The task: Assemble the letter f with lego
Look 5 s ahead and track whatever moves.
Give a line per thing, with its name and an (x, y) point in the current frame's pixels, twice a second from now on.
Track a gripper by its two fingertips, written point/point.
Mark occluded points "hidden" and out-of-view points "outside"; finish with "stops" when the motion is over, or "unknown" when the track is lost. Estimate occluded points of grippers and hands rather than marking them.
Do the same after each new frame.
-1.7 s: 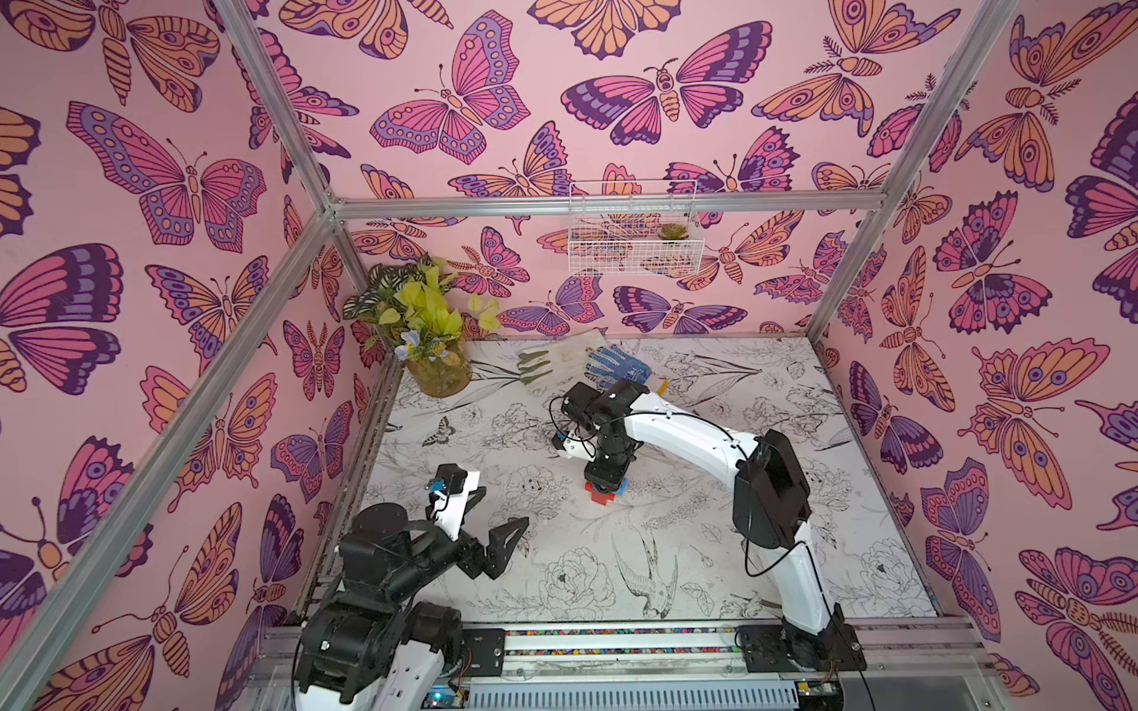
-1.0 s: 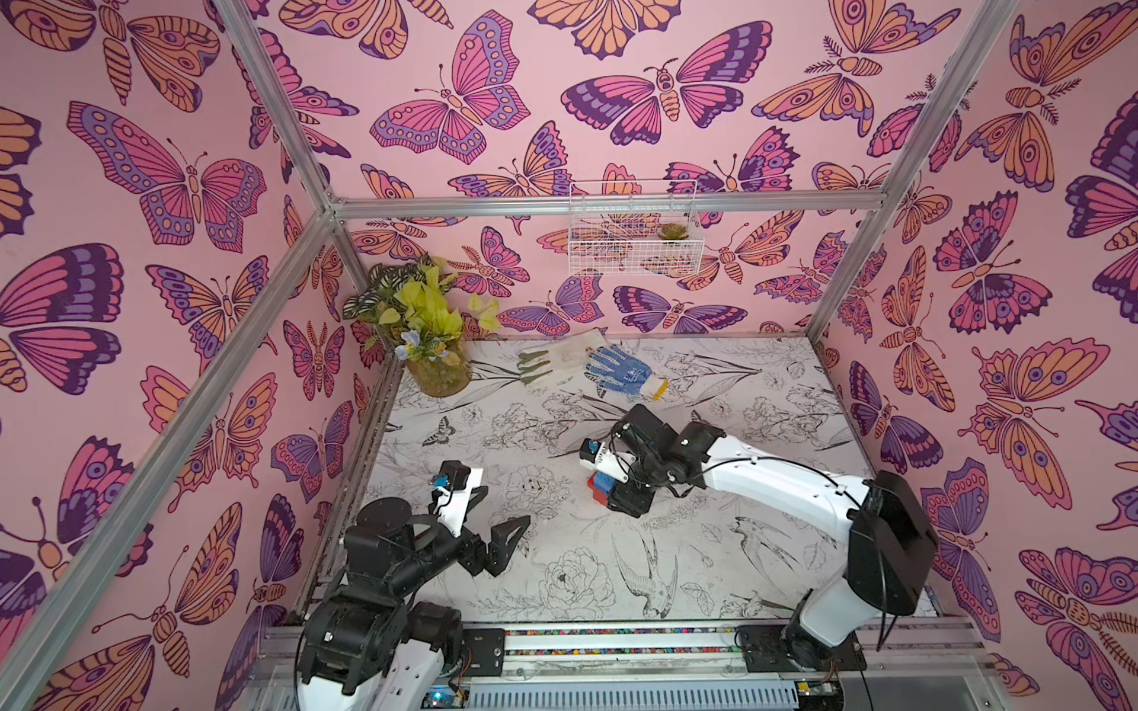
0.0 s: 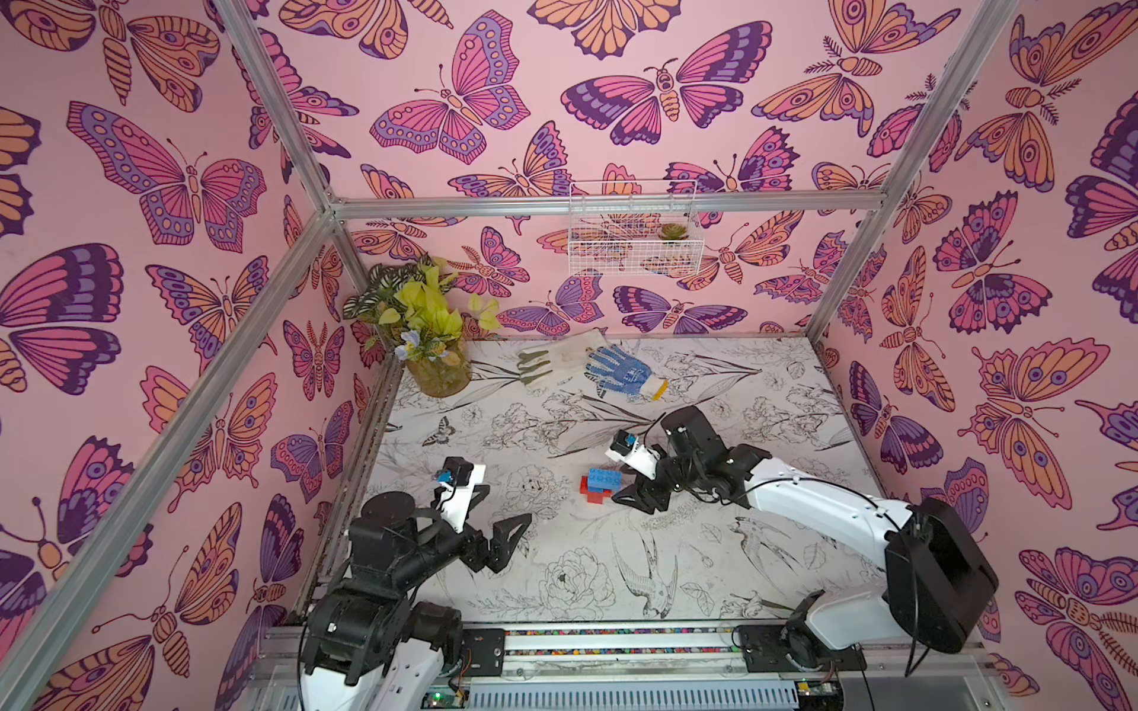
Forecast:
red and blue lego assembly: (601, 485) (601, 485) (601, 485) (601, 485) (601, 485) (602, 479) (605, 462) (608, 445) (613, 433) (618, 428) (605, 429)
robot's left gripper: (489, 489)/(530, 516) (489, 489)/(530, 516) (489, 489)/(530, 516) (489, 489)/(530, 516) (489, 489)/(530, 516) (489, 489)/(530, 516) (491, 489)/(532, 516) (494, 455)/(535, 482) (538, 408)/(567, 444) (568, 401)/(580, 452) (576, 405)/(580, 458)
robot's right gripper: (614, 499)/(622, 472) (612, 501)/(618, 474) (617, 494)/(623, 468) (613, 496)/(618, 471) (611, 494)/(616, 471) (611, 489)/(614, 476) (613, 489)/(615, 476) (617, 455)/(620, 440) (629, 432)/(632, 414) (636, 434)/(638, 416) (623, 434)/(624, 416)

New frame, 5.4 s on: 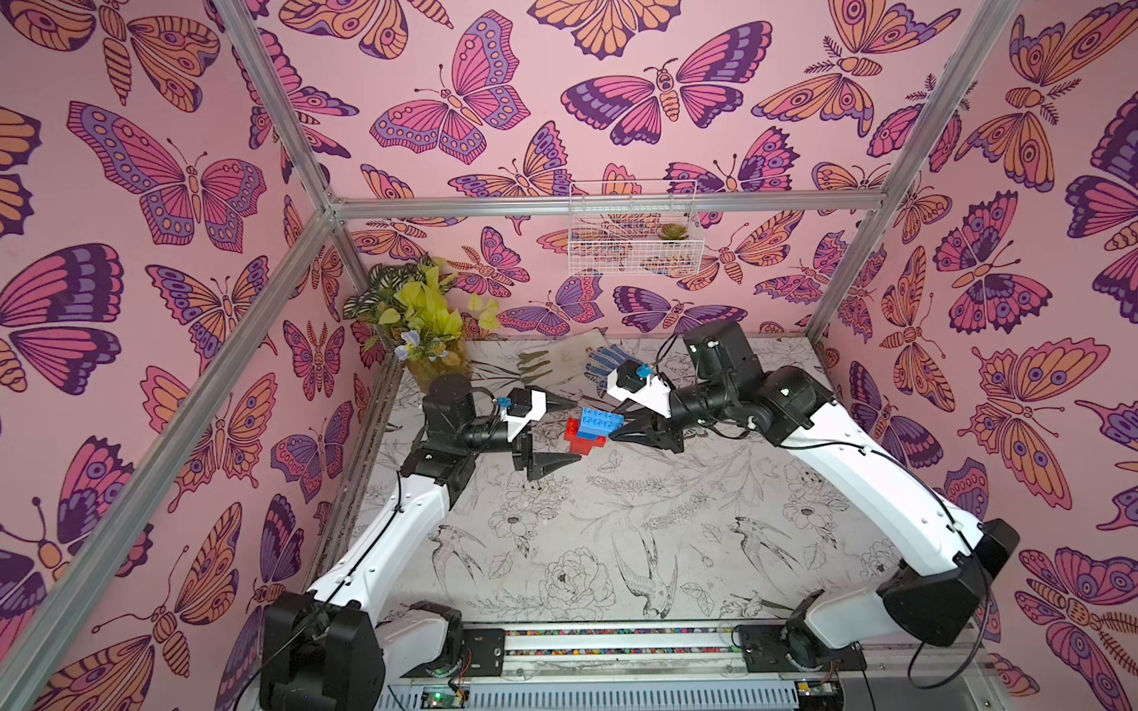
robot's left gripper: (577, 406)/(581, 457) (579, 412)/(581, 451) (578, 415)/(581, 446) (578, 418)/(581, 442) (579, 422)/(580, 442) (579, 422)/(580, 442) (579, 421)/(580, 441) (578, 415)/(582, 431) (578, 420)/(583, 428) (577, 432)/(583, 434) (576, 445)/(582, 441)
robot's right gripper: (610, 436)/(611, 417) (610, 435)/(610, 416) (611, 434)/(612, 415) (612, 435)/(613, 416) (613, 435)/(613, 416) (613, 436)/(613, 415) (611, 447)/(613, 399) (630, 446)/(645, 389) (642, 452)/(666, 402) (645, 472)/(669, 426) (646, 481)/(670, 436)

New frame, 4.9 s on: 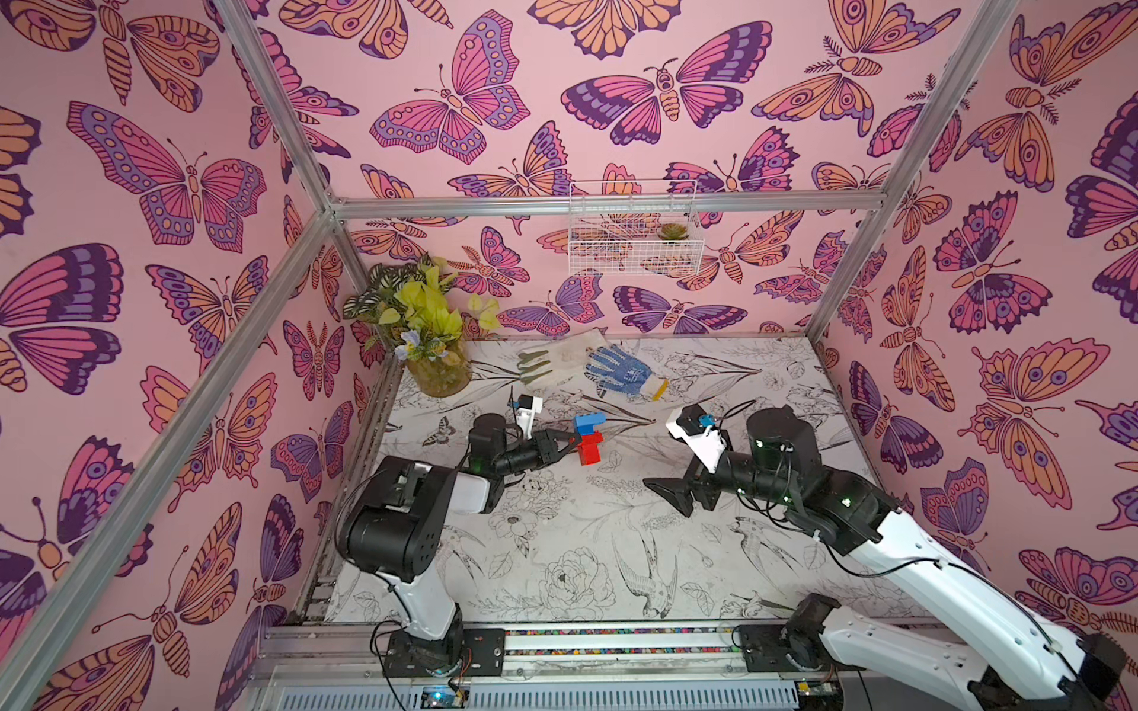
red and blue lego assembly: (589, 437) (589, 441) (590, 447) (590, 450) (592, 452) (592, 456) stops
robot's left gripper: (576, 441)/(582, 438) (577, 445)/(582, 441) (578, 454)/(583, 449) (579, 453)/(584, 448) (580, 455)/(585, 449) (580, 460)/(586, 453) (579, 461)/(588, 454) (573, 464)/(584, 458) (561, 452)/(577, 448) (510, 435)/(548, 433) (463, 437)/(506, 438)
robot's right gripper: (645, 480)/(669, 436) (646, 483)/(670, 439) (645, 485)/(669, 441) (645, 485)/(669, 442) (645, 485)/(669, 442) (645, 487)/(668, 442) (644, 488)/(667, 443) (644, 489)/(667, 444) (644, 489)/(667, 445) (653, 479)/(683, 444) (699, 451)/(740, 438)

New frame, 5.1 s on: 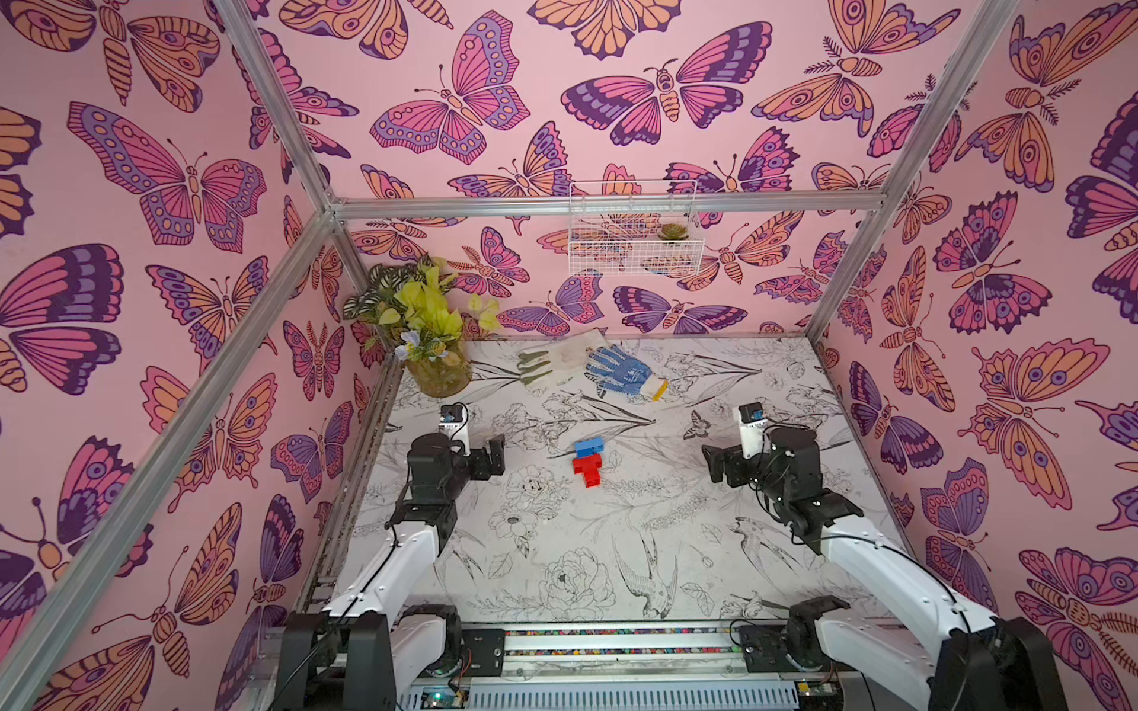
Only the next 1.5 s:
robot's right gripper: (703, 448)/(745, 437) (733, 430)/(778, 428) stops

